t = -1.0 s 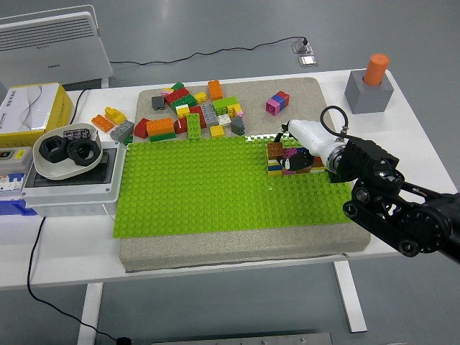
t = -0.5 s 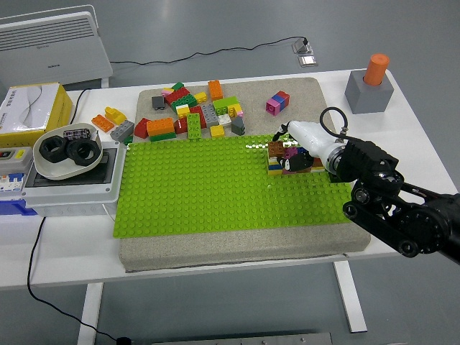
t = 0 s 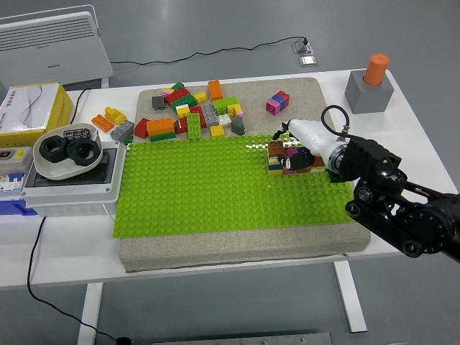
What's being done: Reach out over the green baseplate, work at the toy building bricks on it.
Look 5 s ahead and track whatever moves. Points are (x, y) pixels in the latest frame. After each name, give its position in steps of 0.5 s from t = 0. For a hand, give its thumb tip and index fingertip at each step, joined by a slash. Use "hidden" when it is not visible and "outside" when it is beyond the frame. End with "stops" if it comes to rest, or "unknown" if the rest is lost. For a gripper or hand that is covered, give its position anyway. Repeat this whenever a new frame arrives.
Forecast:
white and black five-fingered robot hand: (278, 160)/(274, 139) (276, 170)/(278, 116) (258, 172)/(270, 137) (264, 174)/(277, 143) (264, 175)/(277, 146) (265, 176)/(277, 148) (265, 177)/(277, 149) (264, 165)/(277, 138) (290, 144)/(305, 121) (349, 145)/(360, 141) (370, 141)/(369, 166)

